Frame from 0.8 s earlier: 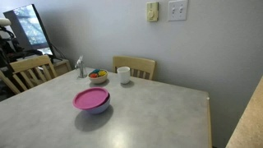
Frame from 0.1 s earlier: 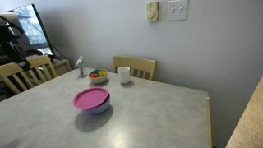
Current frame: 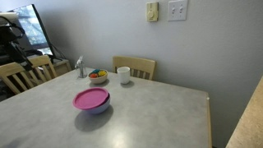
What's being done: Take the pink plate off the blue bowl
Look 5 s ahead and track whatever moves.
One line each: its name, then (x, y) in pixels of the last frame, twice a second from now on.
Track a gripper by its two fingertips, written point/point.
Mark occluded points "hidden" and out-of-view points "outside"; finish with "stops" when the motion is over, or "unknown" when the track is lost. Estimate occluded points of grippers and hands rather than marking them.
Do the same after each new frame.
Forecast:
pink plate: (91, 98) (91, 98) (91, 98) (91, 98) (91, 98) (91, 98) (91, 98) (92, 98) (93, 98) (92, 96) (84, 85)
black robot gripper: (30, 66)/(29, 69) (52, 78)/(50, 81) (58, 84)/(60, 87) (62, 86)/(70, 88) (75, 85)/(84, 84) (74, 87)/(83, 89) (79, 93)/(87, 95) (82, 94)/(87, 95) (85, 94)/(86, 94) (84, 90)/(86, 91) (75, 80)/(77, 81)

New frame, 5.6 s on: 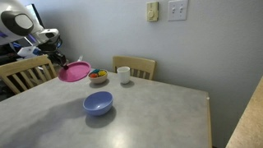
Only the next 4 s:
pink plate: (74, 72) (76, 84) (78, 91) (79, 94) (79, 96) (79, 98) stops
black robot gripper: (65, 68)/(67, 69) (67, 79)/(69, 80) (70, 85)/(71, 86) (70, 88)/(72, 89) (70, 92)/(72, 92) (69, 92)/(72, 93) (67, 90)/(74, 92) (60, 79)/(69, 81) (54, 67)/(63, 70)

